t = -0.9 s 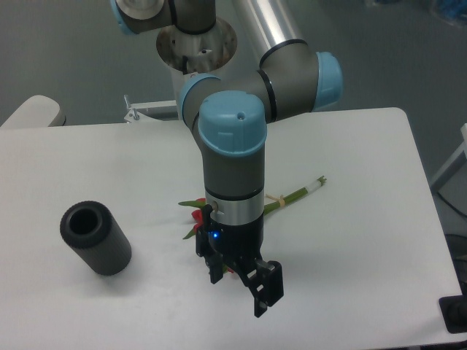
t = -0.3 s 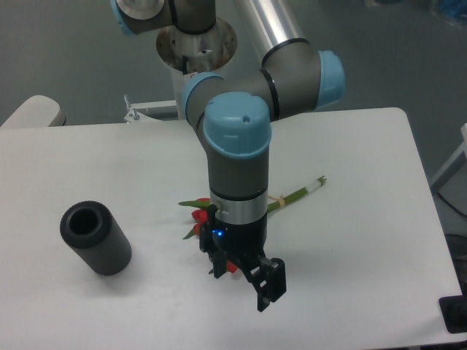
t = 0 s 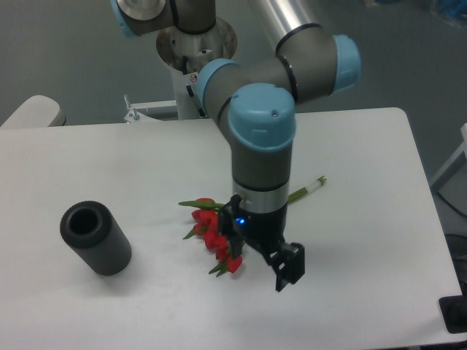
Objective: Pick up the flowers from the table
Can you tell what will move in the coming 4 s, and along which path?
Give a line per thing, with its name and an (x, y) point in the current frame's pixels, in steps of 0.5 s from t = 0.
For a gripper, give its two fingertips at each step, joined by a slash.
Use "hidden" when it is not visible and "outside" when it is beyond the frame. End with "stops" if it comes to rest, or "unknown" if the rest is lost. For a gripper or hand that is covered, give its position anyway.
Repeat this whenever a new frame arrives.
red tulip bouquet: (238, 222) (238, 222) (238, 222) (238, 222) (239, 223) (241, 227) (244, 230) (215, 263) (181, 283)
gripper: (279, 287)/(237, 259) (300, 243)/(266, 214) (292, 225)/(264, 197) (274, 218)/(249, 190) (268, 221)/(243, 196) (260, 223)/(246, 210) (261, 223)/(254, 217) (246, 258)/(238, 250) (214, 285)/(204, 275)

